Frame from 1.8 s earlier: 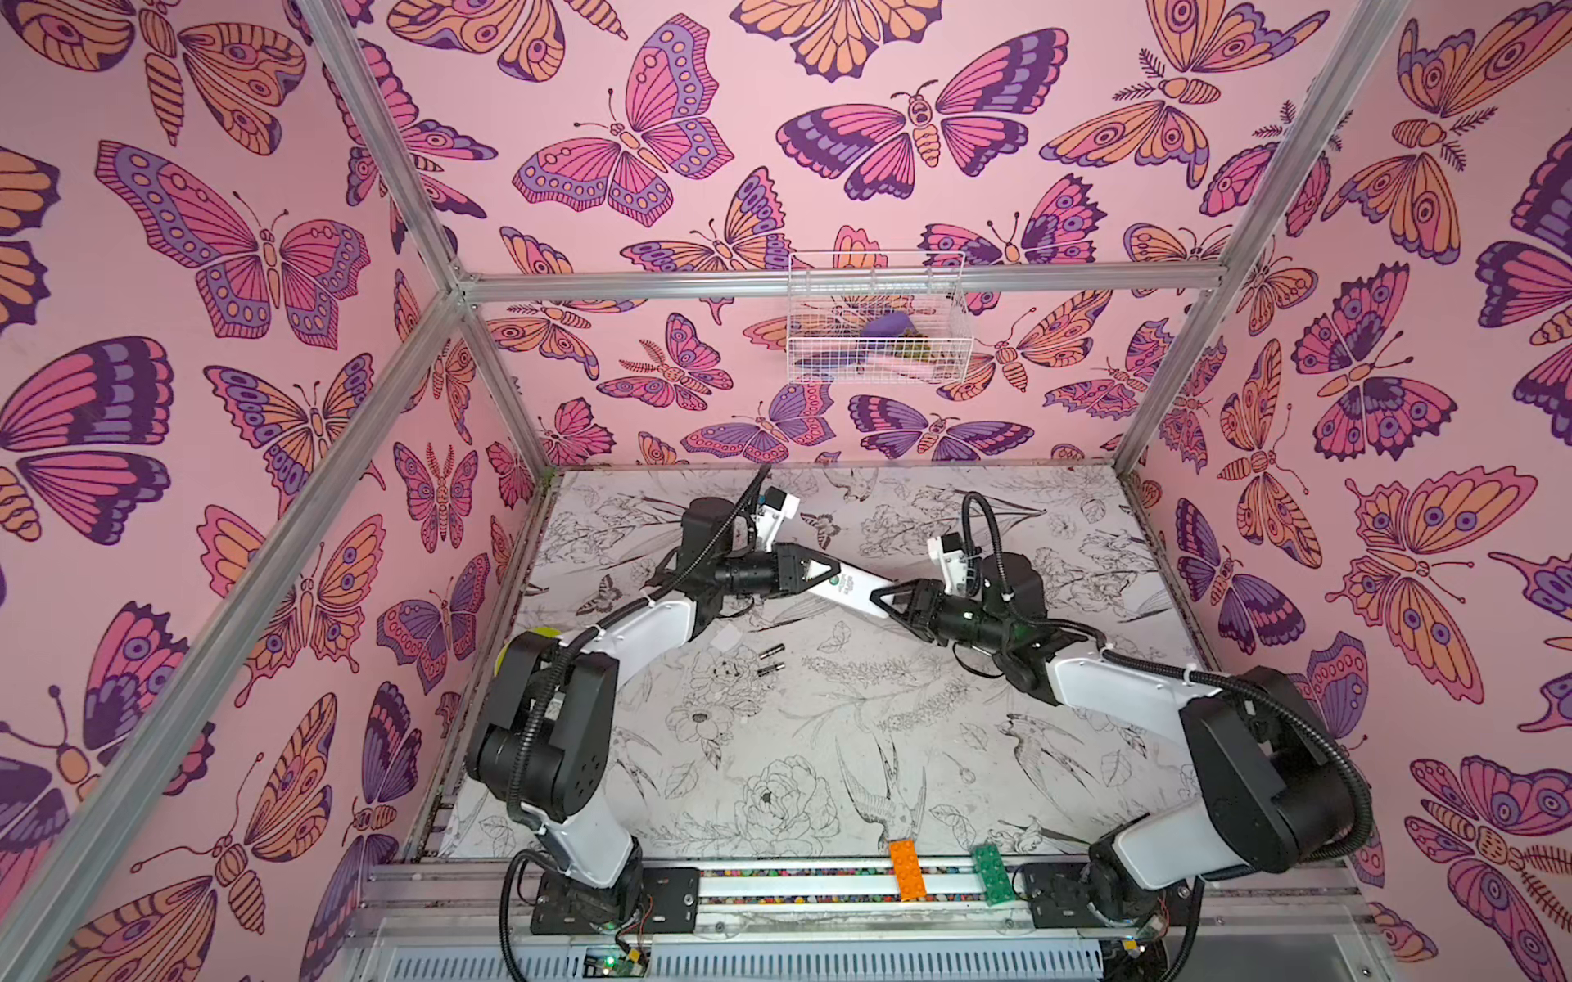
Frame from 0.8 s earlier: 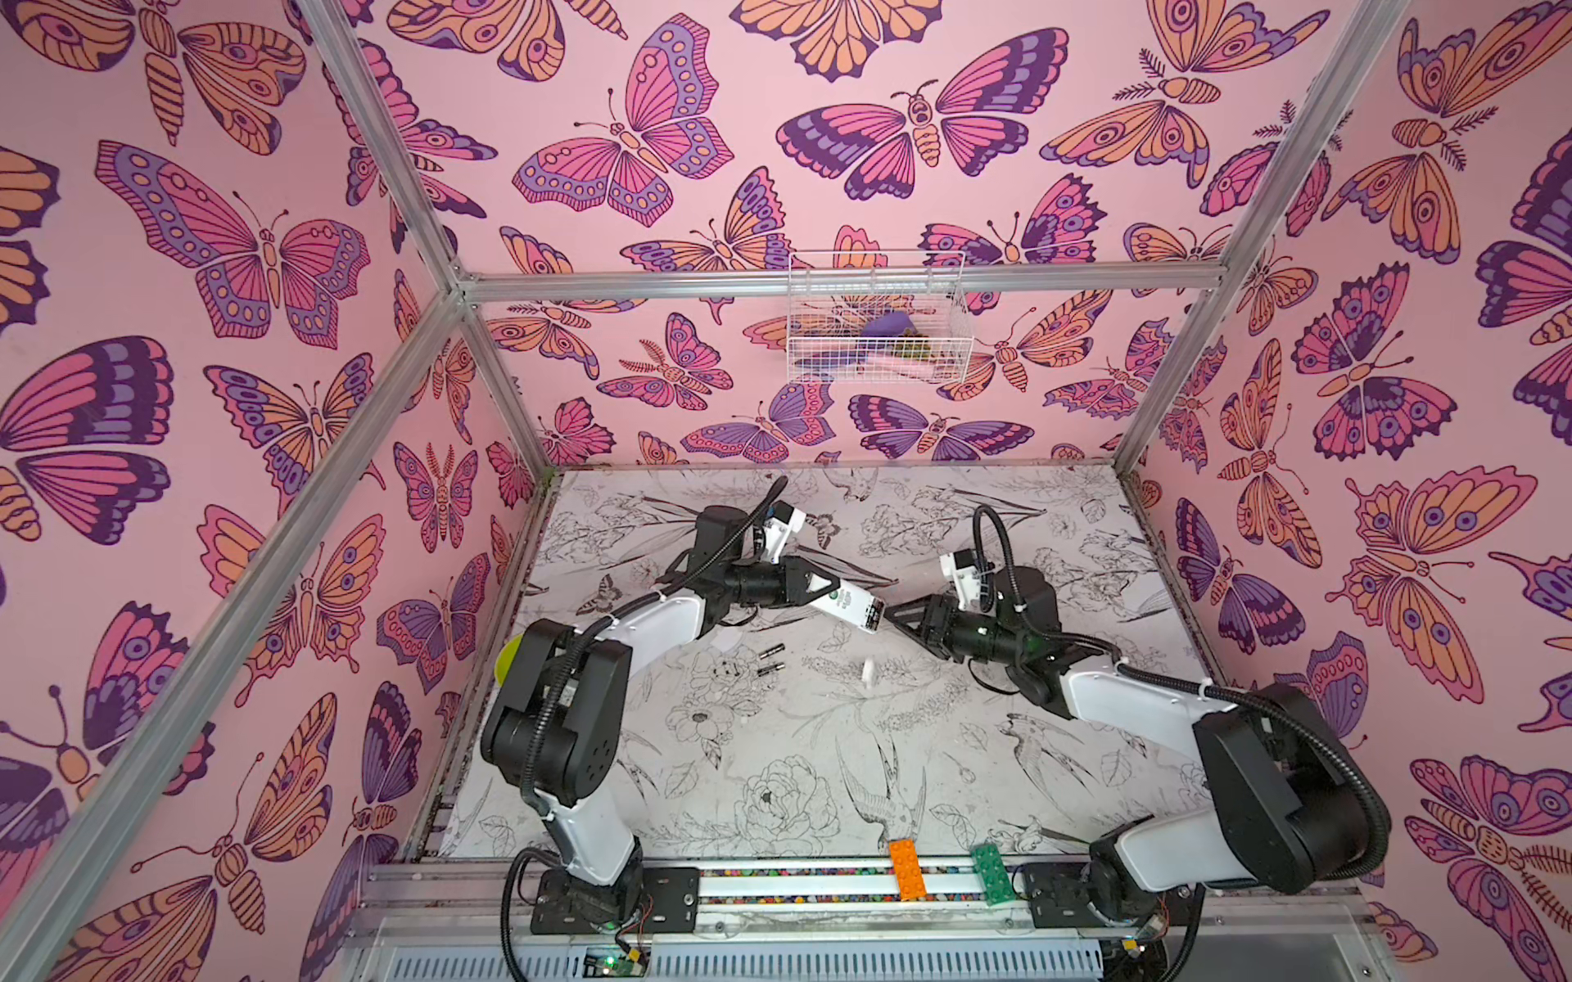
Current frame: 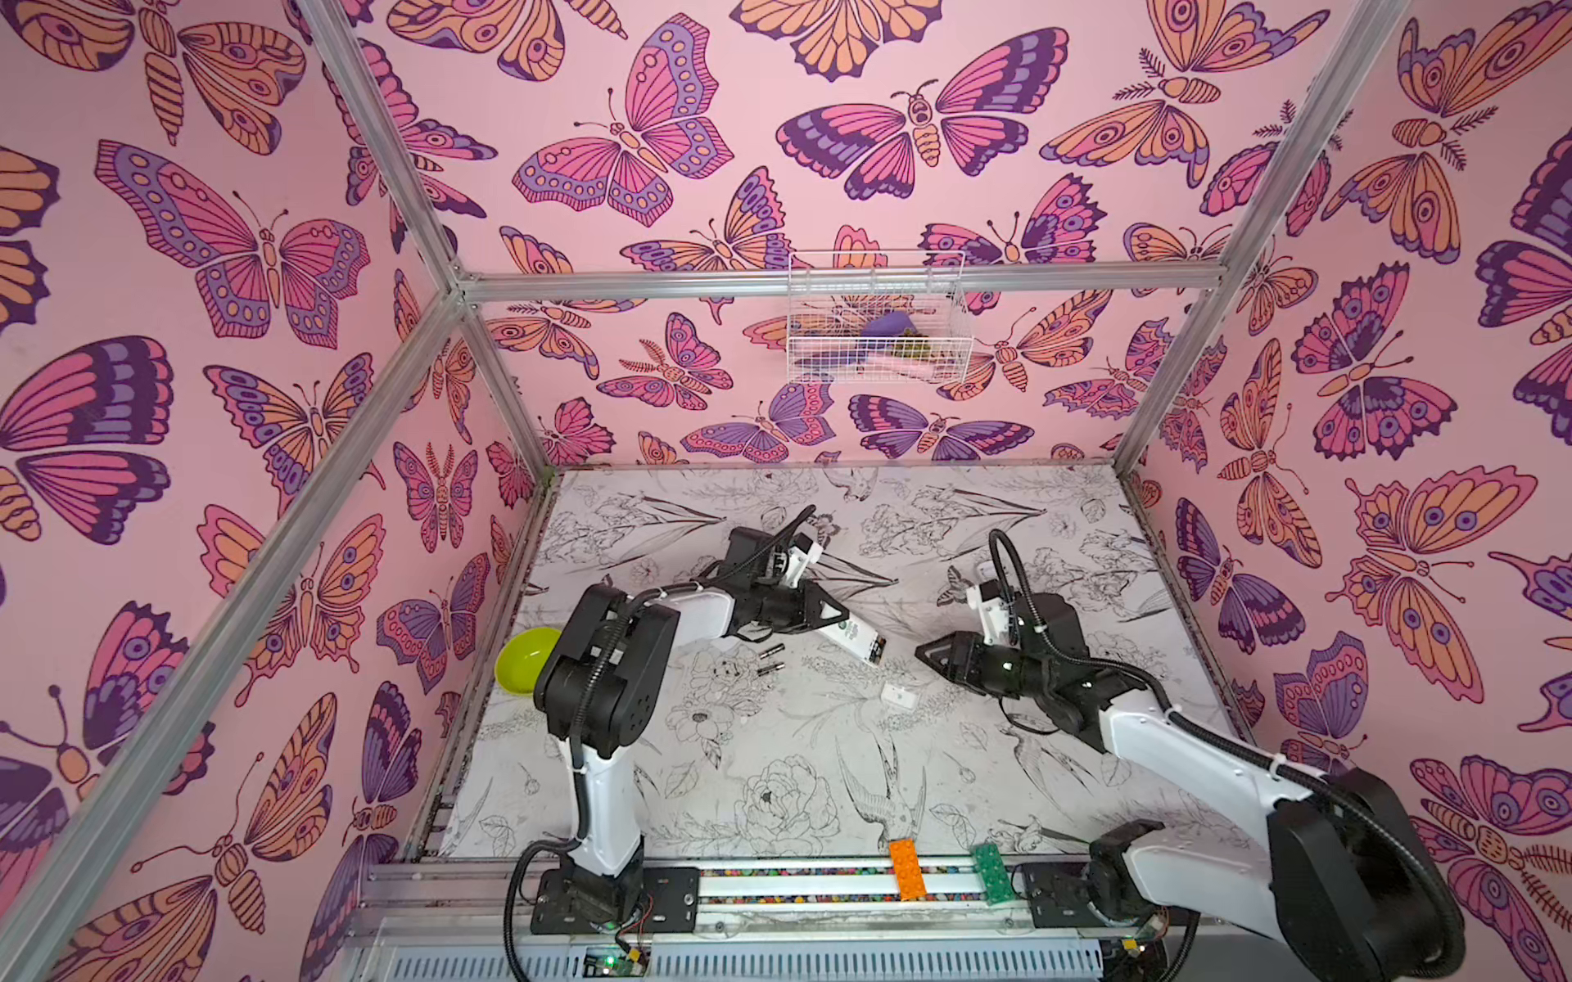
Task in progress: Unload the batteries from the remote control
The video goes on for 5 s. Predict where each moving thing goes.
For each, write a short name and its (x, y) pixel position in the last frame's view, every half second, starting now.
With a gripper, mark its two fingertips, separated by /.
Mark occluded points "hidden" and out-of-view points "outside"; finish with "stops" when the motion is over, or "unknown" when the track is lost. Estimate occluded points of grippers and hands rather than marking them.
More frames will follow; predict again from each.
white battery cover: (899, 697) (899, 697) (899, 697) (899, 697) (907, 701) (960, 712) (989, 722) stops
robot's left gripper: (843, 617)/(849, 616) (838, 619)/(849, 616) (819, 626)/(846, 619) (782, 603)/(822, 592) (774, 592)/(817, 583) (773, 588)/(816, 581) (769, 584)/(812, 578) (760, 570)/(806, 572) (716, 563)/(765, 580) (659, 580)/(707, 589) (659, 594)/(707, 604)
robot's right gripper: (917, 652)/(931, 659) (934, 696)/(953, 702) (917, 697)/(937, 701) (909, 694)/(929, 697) (922, 705)/(926, 706) (984, 714)/(987, 715) (1003, 724)/(1010, 726) (1006, 684)/(1031, 688) (1007, 659)/(1048, 655) (1010, 670)/(1055, 667) (999, 679)/(1043, 678)

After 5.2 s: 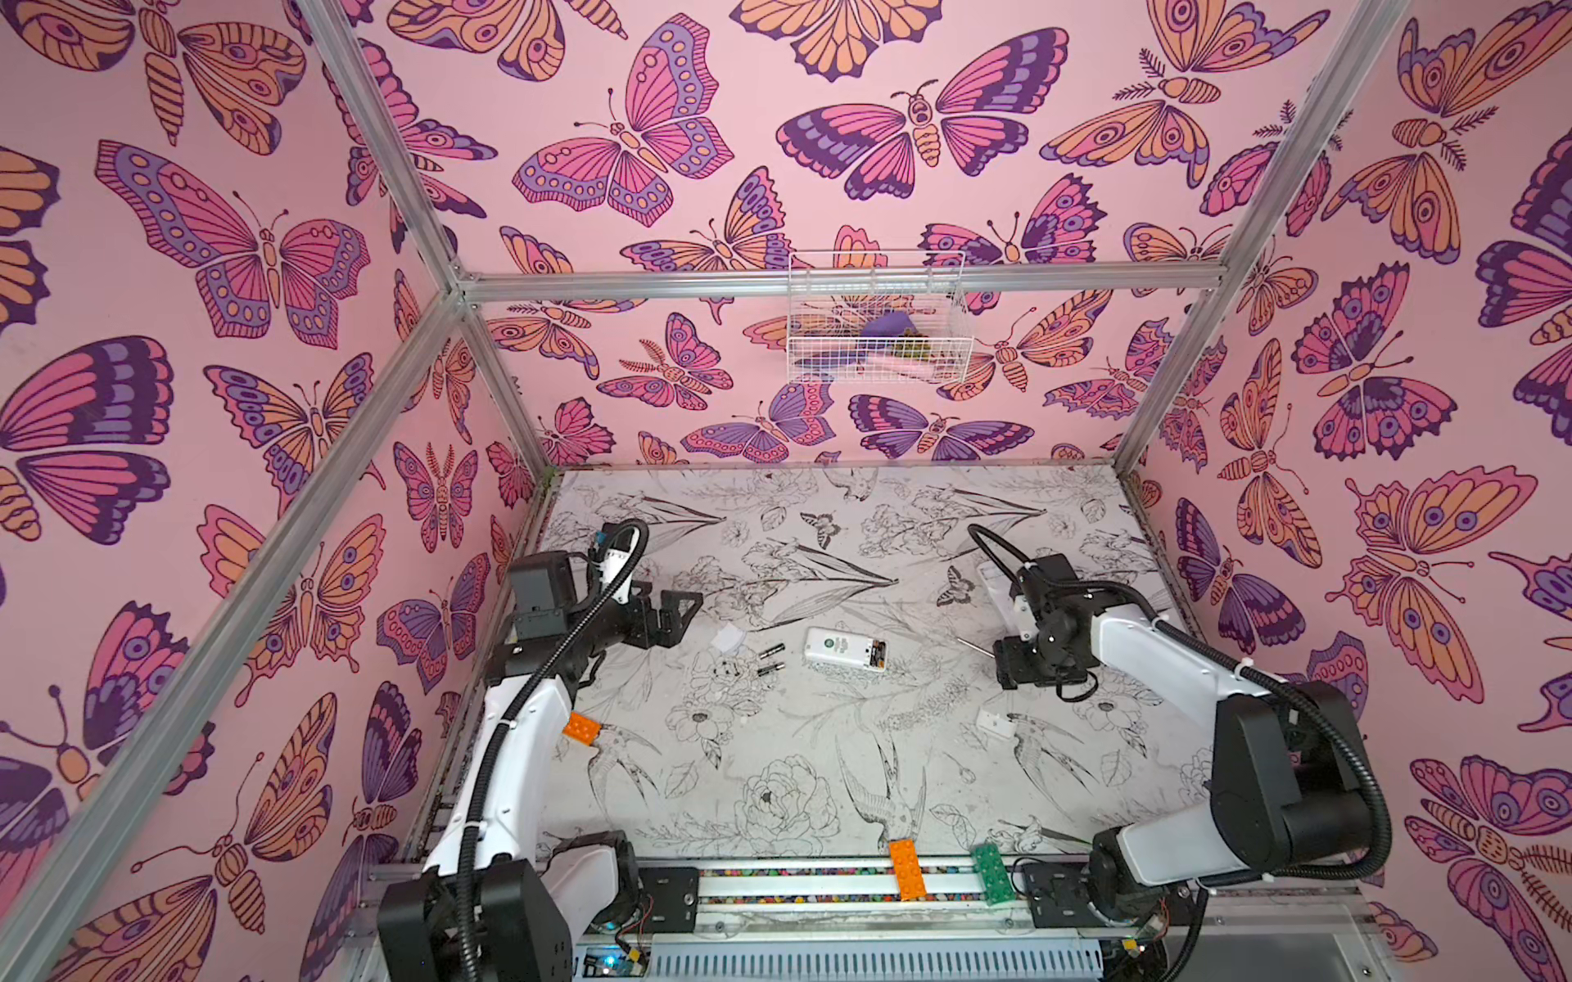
thin clear-handled screwdriver: (1014, 668) (1014, 668) (1014, 668) (1014, 670) (1009, 676) (987, 671) (958, 660) (899, 671) (855, 673) (848, 670) (840, 662)
robot's left gripper: (651, 588)/(700, 599) (663, 601)/(710, 612) (681, 605)/(726, 617) (682, 604)/(727, 617) (676, 602)/(722, 615) (676, 596)/(723, 614) (726, 560)/(763, 593) (798, 567)/(811, 607) (815, 605)/(823, 645) (823, 632)/(825, 645) (822, 635)/(823, 637)
robot's right gripper: (999, 678)/(1043, 675) (996, 668)/(1038, 660) (999, 670)/(1038, 661) (1003, 682)/(1035, 674) (1005, 680)/(1018, 675) (997, 673)/(1005, 668) (961, 674)/(968, 668) (906, 705)/(908, 698) (871, 701)/(872, 694) (858, 691)/(859, 684) (856, 690)/(858, 678)

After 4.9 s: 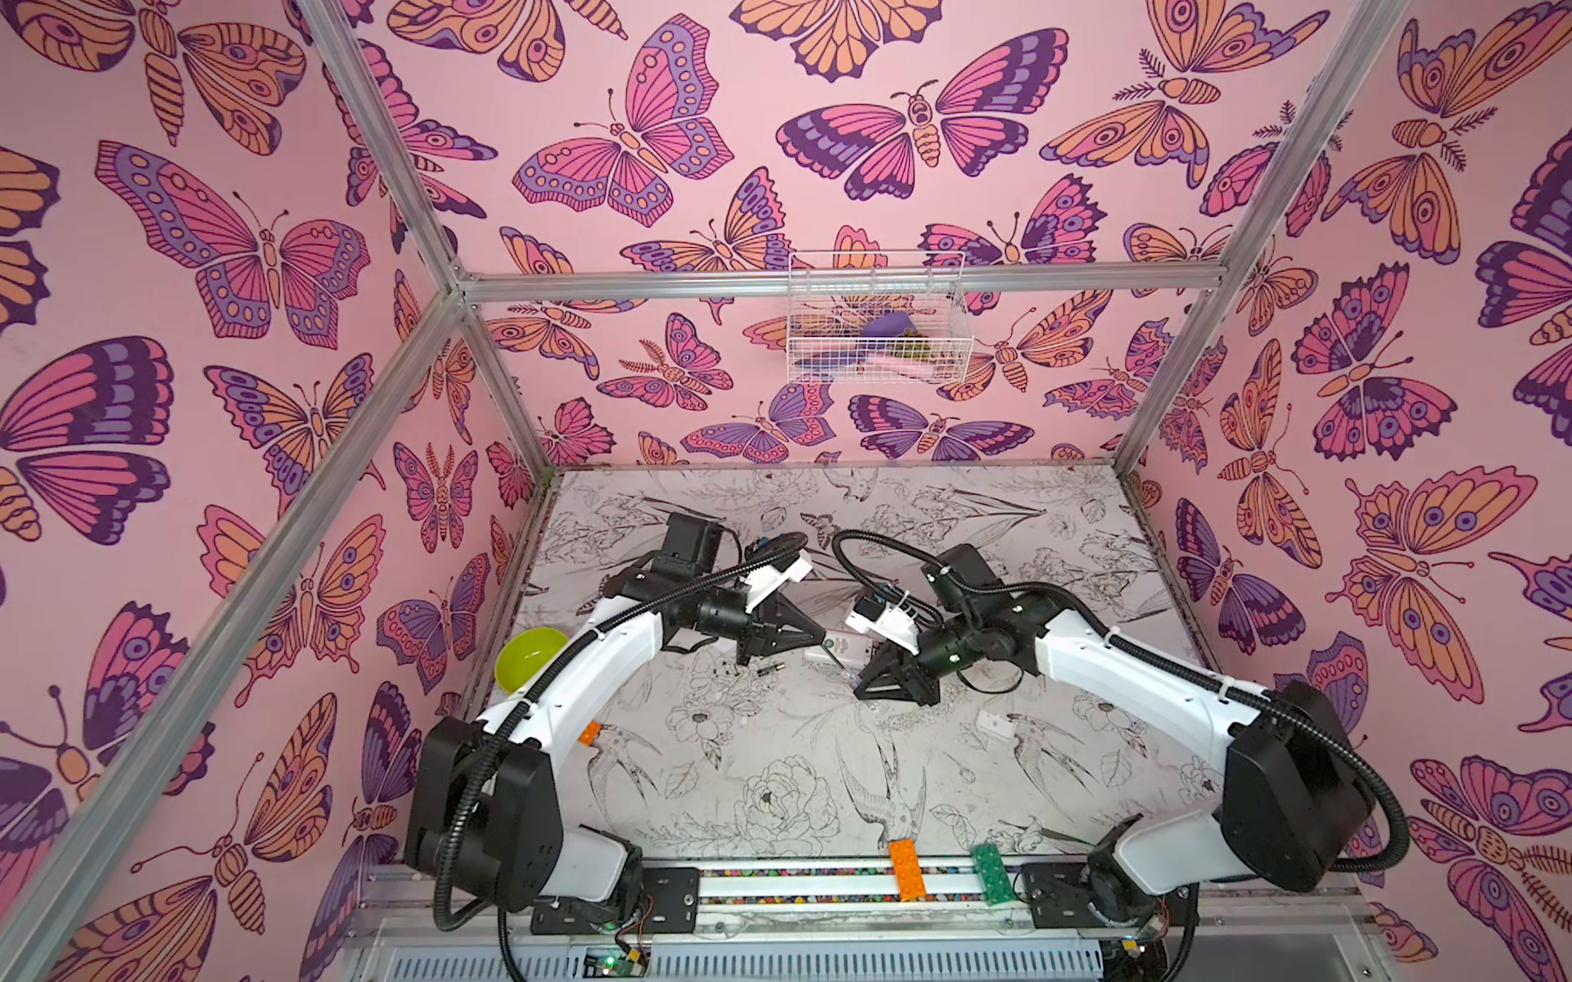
thin clear-handled screwdriver: (842, 668) (829, 640) (816, 612) (811, 586) (803, 564) (793, 562) (792, 562) (811, 566) (862, 575) (904, 598) (926, 629)
robot's left gripper: (823, 637)/(824, 639) (779, 591)/(780, 592) (766, 563)/(767, 564) (765, 552)/(766, 553) (779, 554)/(780, 554) (772, 543)/(773, 543) (772, 548)/(773, 548) (762, 548)/(769, 549) (738, 530)/(761, 549) (797, 554)/(814, 604) (841, 608)/(840, 662)
robot's right gripper: (856, 692)/(857, 684) (861, 669)/(873, 643) (847, 616)/(870, 603) (840, 593)/(855, 594) (817, 565)/(822, 564) (808, 574)/(810, 571) (807, 574)/(808, 573) (808, 580)/(808, 579) (889, 578)/(889, 577) (924, 595)/(928, 591) (948, 640)/(953, 636)

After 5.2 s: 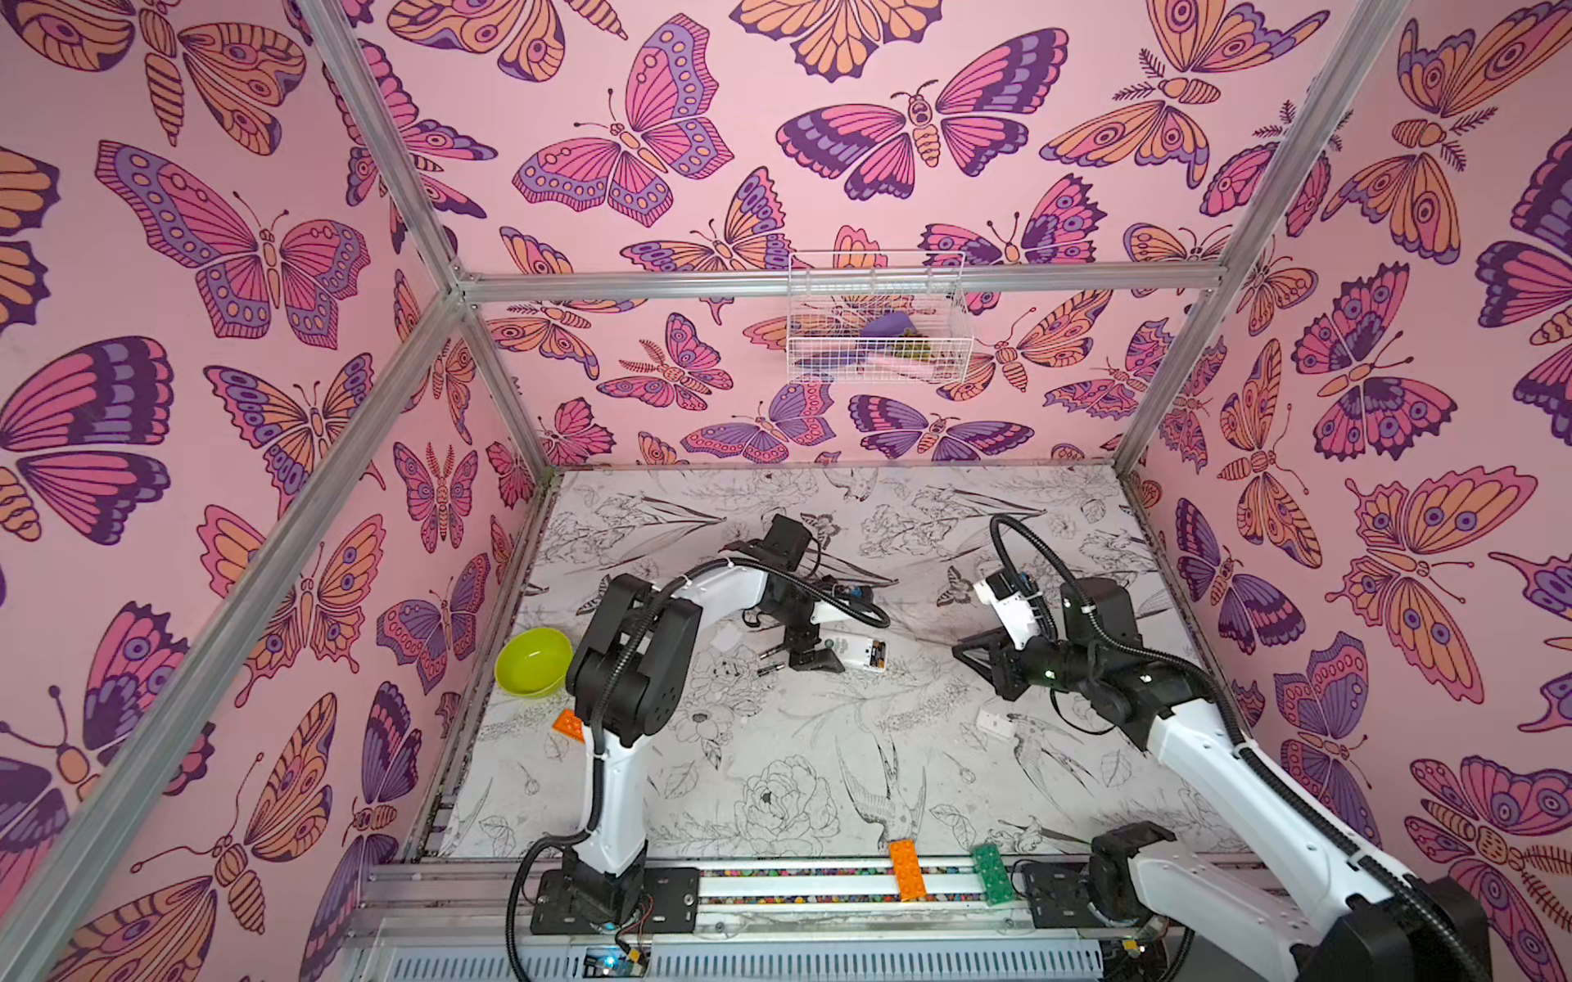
white remote control: (845, 651) (845, 655) (836, 689) (833, 702) stops
thin clear-handled screwdriver: (933, 638) (933, 641) (917, 665) (892, 687) stops
small black battery: (877, 660) (877, 663) (866, 702) (862, 717) stops
robot's left gripper: (848, 618)/(843, 671) (854, 641)/(847, 681) (842, 684)/(834, 717) (845, 687)/(834, 725) stops
robot's right gripper: (954, 650)/(960, 646) (956, 653)/(962, 648) (945, 663)/(950, 659) (907, 686)/(911, 682) stops

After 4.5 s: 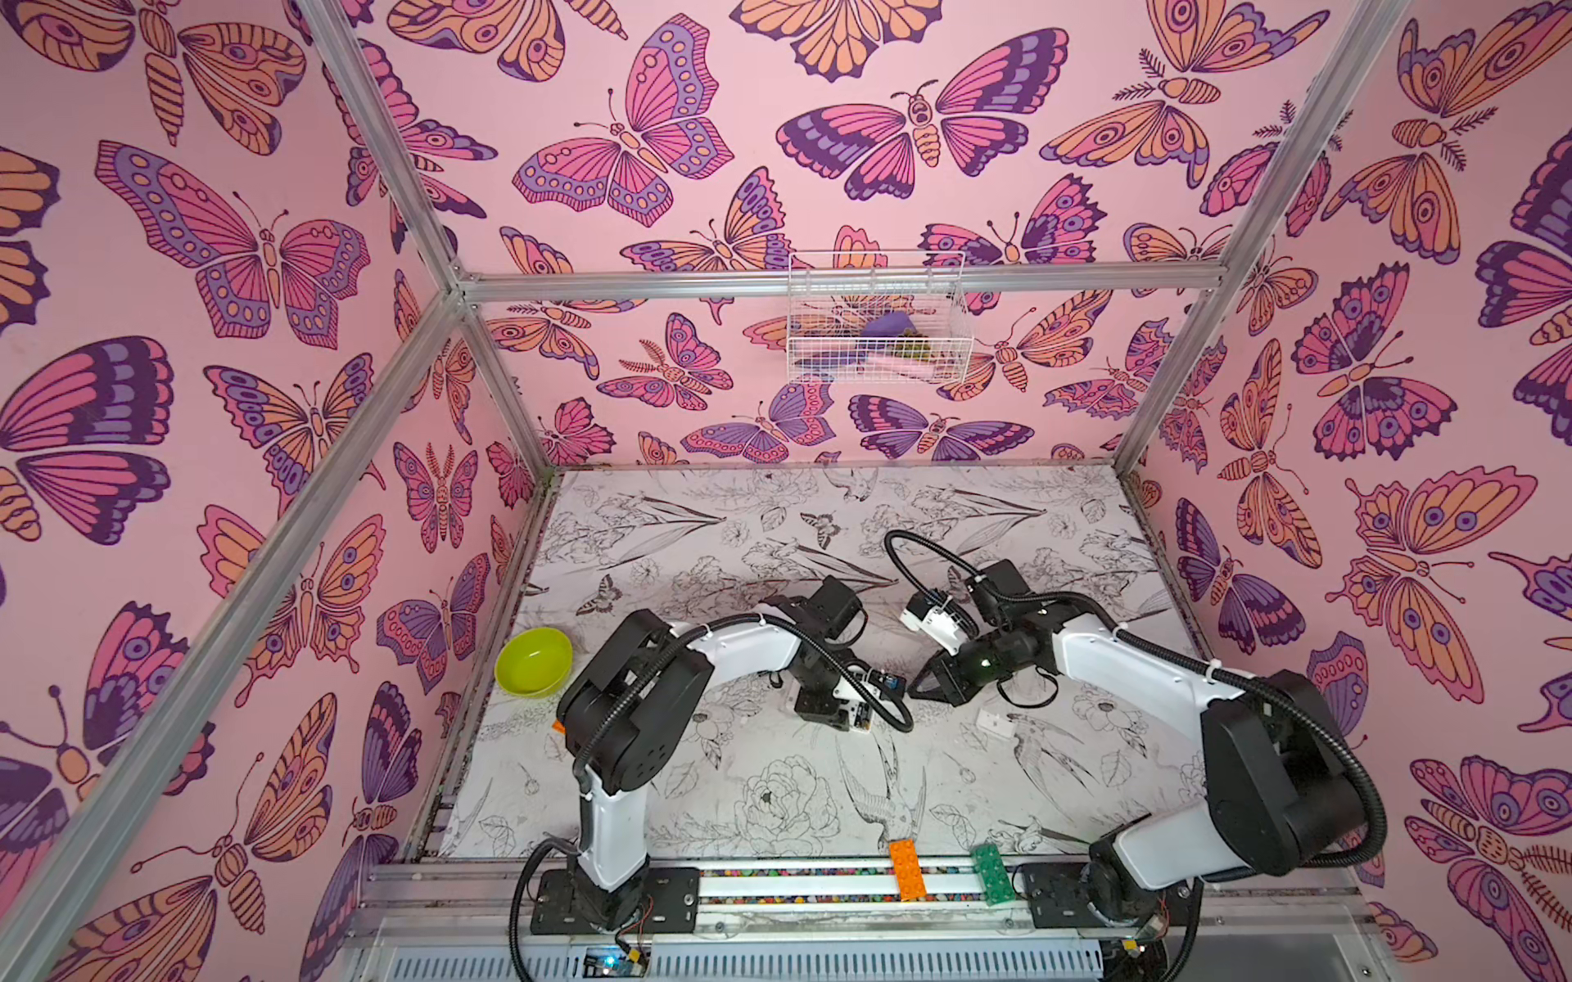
thin clear-handled screwdriver: (889, 700) (888, 697) (887, 695) (886, 694) (885, 693) (884, 692) (884, 692) (884, 692) (893, 689) (892, 682) (884, 668)

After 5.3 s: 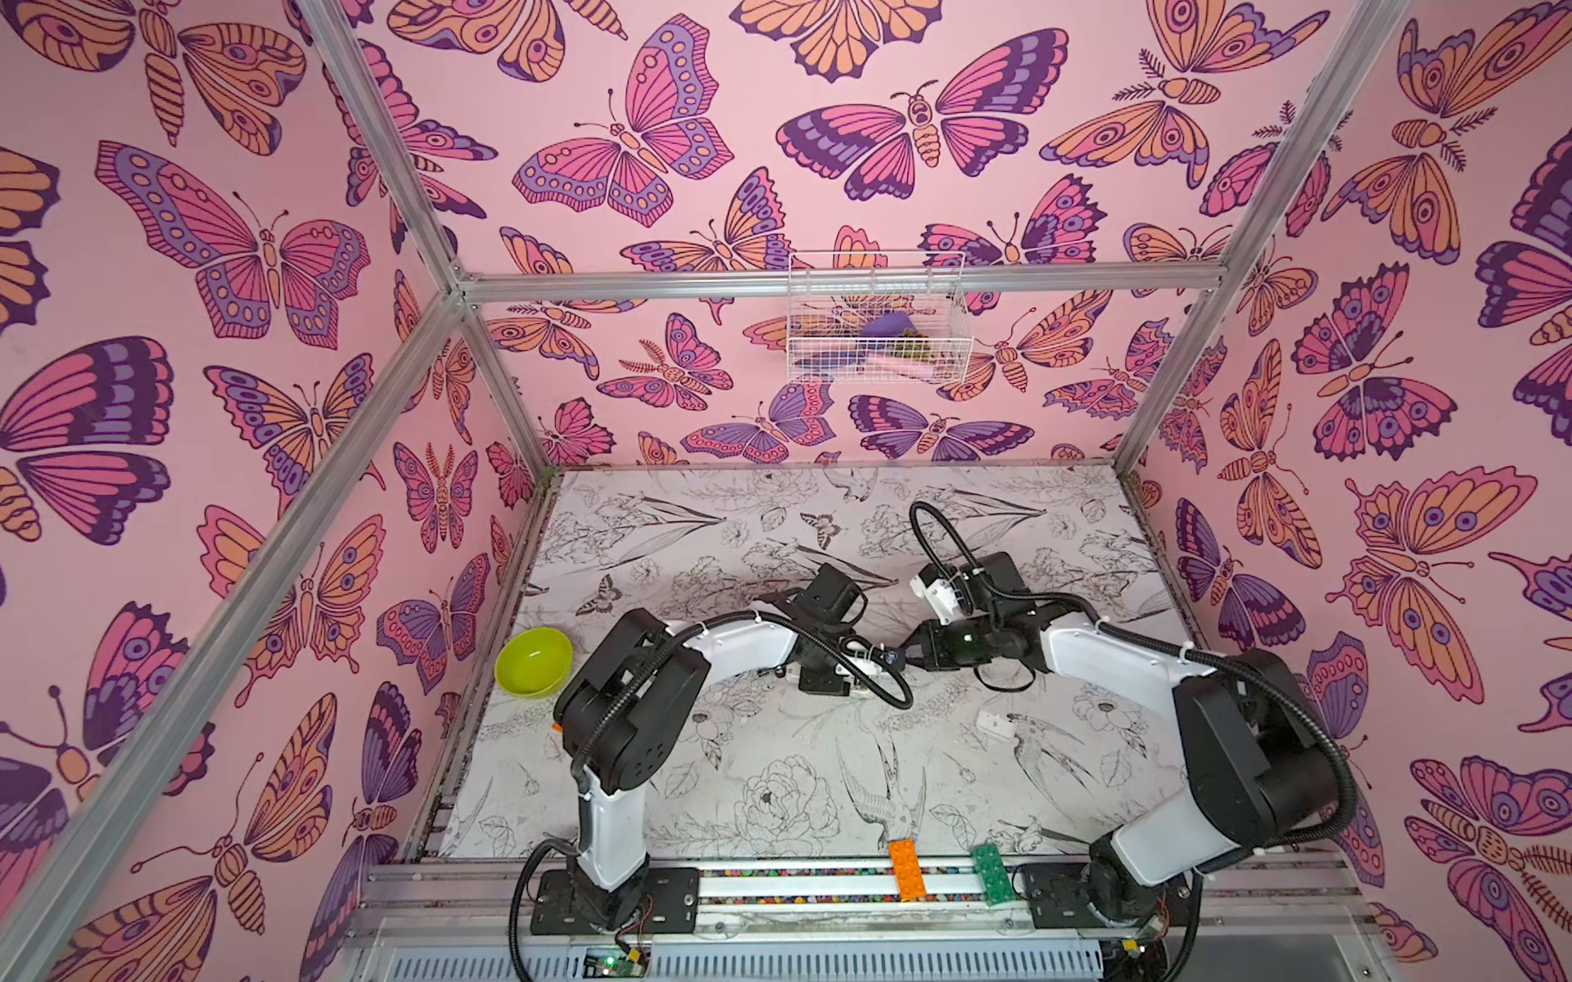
thin clear-handled screwdriver: (879, 658) (870, 645) (877, 642) (875, 649) (876, 657) (882, 663) (888, 669) (892, 677) (894, 687) (897, 697) (878, 677)
robot's left gripper: (849, 657)/(845, 690) (838, 647)/(836, 680) (842, 646)/(840, 679) (843, 646)/(840, 679) (843, 646)/(840, 679) (844, 647)/(841, 680) (850, 653)/(847, 694) (852, 646)/(849, 704) (816, 611)/(831, 671) (777, 597)/(804, 652) (757, 590)/(788, 641)
robot's right gripper: (895, 655)/(901, 655) (884, 643)/(889, 643) (894, 633)/(900, 634) (889, 644)/(893, 645) (885, 658)/(889, 659) (891, 661)/(894, 662) (903, 670)/(907, 670) (918, 683)/(923, 683) (927, 701)/(933, 701) (917, 700)/(922, 701) (893, 685)/(899, 686)

